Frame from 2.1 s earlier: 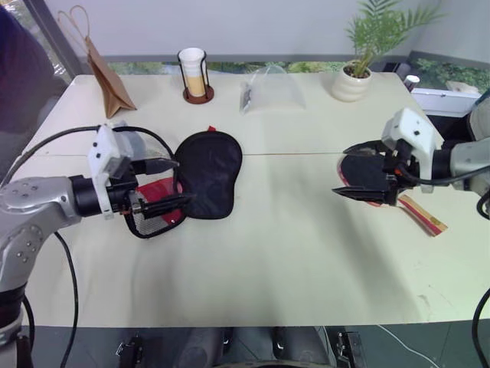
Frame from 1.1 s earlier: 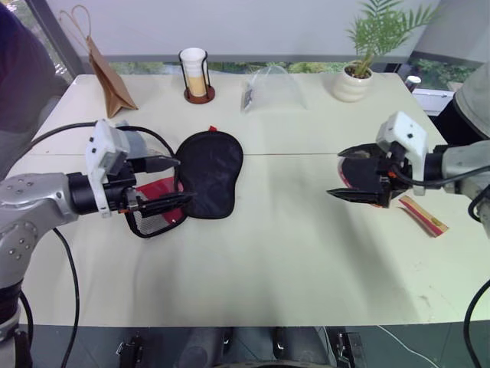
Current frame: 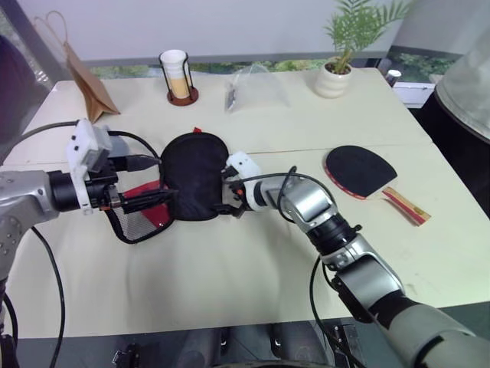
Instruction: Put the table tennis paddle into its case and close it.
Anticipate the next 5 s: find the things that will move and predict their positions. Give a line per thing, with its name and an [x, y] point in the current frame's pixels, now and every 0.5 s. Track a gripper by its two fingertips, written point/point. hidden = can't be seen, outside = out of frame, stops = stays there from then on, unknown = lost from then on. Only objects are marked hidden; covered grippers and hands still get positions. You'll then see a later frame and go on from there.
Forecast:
black and red paddle case: [160, 182] [157, 185] [156, 188] [210, 209] [227, 212] [238, 211] [249, 211] [255, 211] stops
table tennis paddle: [371, 180] [368, 179] [368, 179] [380, 184] [375, 181] [376, 181] [377, 182] [378, 182] [377, 182] [367, 179] [318, 165]
blue plush zipper keychain: [113, 149] [110, 151] [110, 152] [163, 166] [174, 175] [184, 174] [193, 173] [198, 173] stops
left gripper: [180, 192]/[162, 161] [178, 191]/[160, 160] [178, 192]/[160, 160] [184, 188]/[166, 156] [190, 190]/[173, 158] [196, 192]/[180, 159] [202, 194]/[188, 161] [209, 196]/[197, 164] [217, 201]/[206, 168] [221, 201]/[210, 167] [230, 200]/[221, 166]
right gripper: [210, 207]/[221, 174] [208, 203]/[215, 183] [211, 199]/[213, 192] [275, 208]/[278, 203] [293, 206]/[296, 201] [321, 204]/[330, 193] [351, 203]/[369, 183] [380, 206]/[405, 184] [394, 213]/[417, 198] [387, 209]/[400, 201] [340, 200]/[353, 192]

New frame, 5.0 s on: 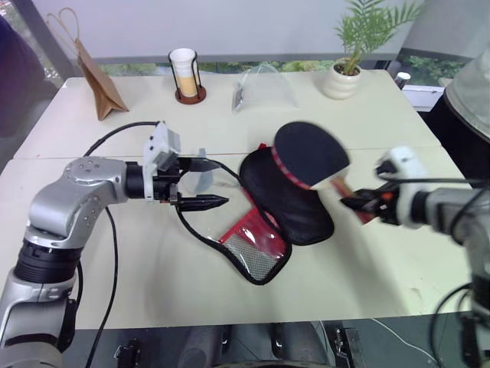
black and red paddle case: [255, 211] [255, 211] [254, 211] [254, 211] [256, 211] [270, 202] [287, 193] [287, 196] [283, 196] [279, 199] [281, 213]
table tennis paddle: [318, 165] [287, 174] [284, 180] [282, 184] [282, 186] [284, 187] [284, 187] [283, 187] [279, 187] [273, 192] [275, 205]
left gripper: [230, 200]/[221, 166] [229, 202]/[221, 167] [201, 211]/[193, 177] [165, 221]/[158, 188] [175, 221]/[166, 189] [243, 195]/[232, 167] [281, 178]/[270, 154] [272, 189]/[262, 162] [225, 212]/[223, 177] [219, 214]/[214, 178] [220, 212]/[214, 176]
right gripper: [340, 200]/[353, 192] [309, 212]/[318, 202] [306, 206]/[318, 187] [303, 197]/[319, 168] [307, 187]/[324, 154] [324, 173]/[346, 139] [336, 173]/[359, 144] [323, 201]/[342, 184] [307, 213]/[321, 200] [301, 216]/[310, 207] [303, 232]/[308, 226]

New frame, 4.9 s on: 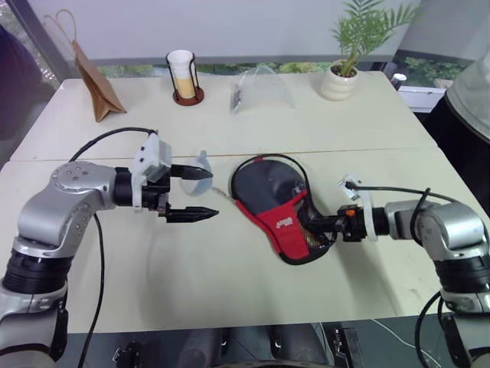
black and red paddle case: [281, 208] [279, 233] [273, 245] [275, 248] [279, 248] [277, 248] [275, 248] [273, 248] [271, 248] stops
table tennis paddle: [276, 200] [275, 222] [270, 233] [274, 235] [277, 235] [276, 235] [273, 235] stops
blue plush zipper keychain: [197, 176] [204, 181] [205, 185] [207, 184] [209, 182] [209, 182] [209, 180] [219, 172] [256, 150] [305, 150] [315, 179]
left gripper: [220, 212]/[214, 176] [222, 212]/[215, 176] [222, 213]/[217, 176] [219, 211]/[212, 175] [209, 203]/[201, 170] [209, 199]/[199, 168] [213, 195]/[205, 168] [225, 179]/[219, 166] [260, 155]/[255, 145] [310, 156]/[304, 146] [325, 182]/[309, 156]
right gripper: [305, 225]/[310, 219] [297, 257]/[301, 251] [291, 274]/[296, 268] [301, 267]/[317, 255] [303, 238]/[319, 215] [265, 223]/[274, 188] [256, 234]/[263, 203] [256, 234]/[263, 203] [253, 235]/[260, 204] stops

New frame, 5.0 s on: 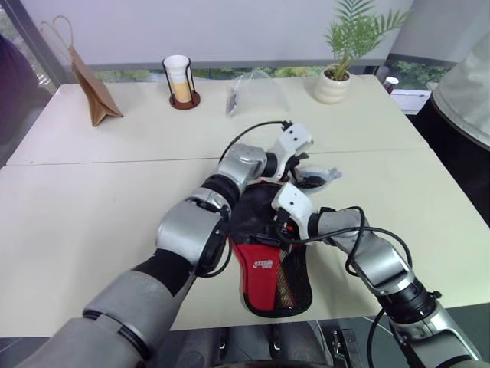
black and red paddle case: [269, 248] [271, 248] [272, 248] [272, 248] [272, 248] [272, 248] [274, 248] [277, 248] [279, 249] [282, 251] [283, 253]
table tennis paddle: [269, 235] [270, 235] [272, 235] [272, 235] [272, 235] [272, 235] [274, 235] [277, 235] [279, 236] [282, 238] [283, 240]
blue plush zipper keychain: [315, 179] [312, 170] [310, 162] [308, 162] [308, 163] [307, 163] [327, 184] [338, 202] [358, 236] [358, 270] [357, 278]
left gripper: [325, 182]/[309, 156] [292, 197]/[287, 169] [258, 212]/[264, 182] [269, 246]/[269, 214] [272, 247]/[269, 216] [273, 247]/[270, 215] [275, 247]/[273, 215] [277, 248]/[275, 215] [278, 249]/[276, 216] stops
right gripper: [251, 236]/[258, 206] [270, 207]/[280, 174] [289, 178]/[302, 142] [308, 172]/[313, 139] [308, 179]/[311, 149] [309, 169]/[310, 157] [329, 189]/[330, 178] [342, 207]/[342, 196] [363, 241]/[362, 231] [362, 274]/[360, 263] [364, 281]/[360, 271]

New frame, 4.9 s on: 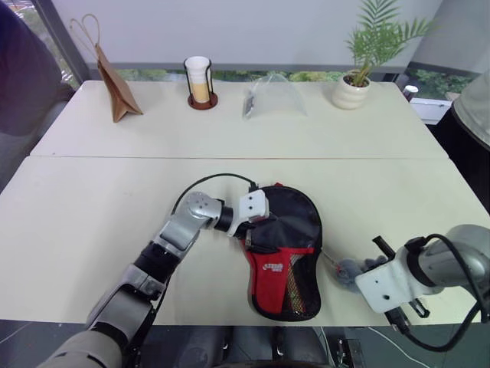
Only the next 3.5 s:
black and red paddle case: [282, 251] [286, 259] [279, 259] [280, 260] [286, 261] stops
blue plush zipper keychain: [356, 274] [361, 297] [333, 274] [346, 312] [378, 350] [365, 304] [358, 275] [361, 278]
left gripper: [280, 251]/[279, 219] [279, 253]/[279, 221] [281, 250]/[279, 219] [282, 251]/[281, 219] [285, 251]/[284, 219] [285, 239]/[280, 209] [278, 203]/[266, 179] [243, 189]/[234, 159]
right gripper: [362, 277]/[358, 266] [370, 300]/[368, 289] [337, 277]/[333, 268] [355, 312]/[350, 302] [385, 350]/[380, 340] [381, 315]/[366, 278] [375, 268]/[356, 225] [369, 225]/[365, 182]

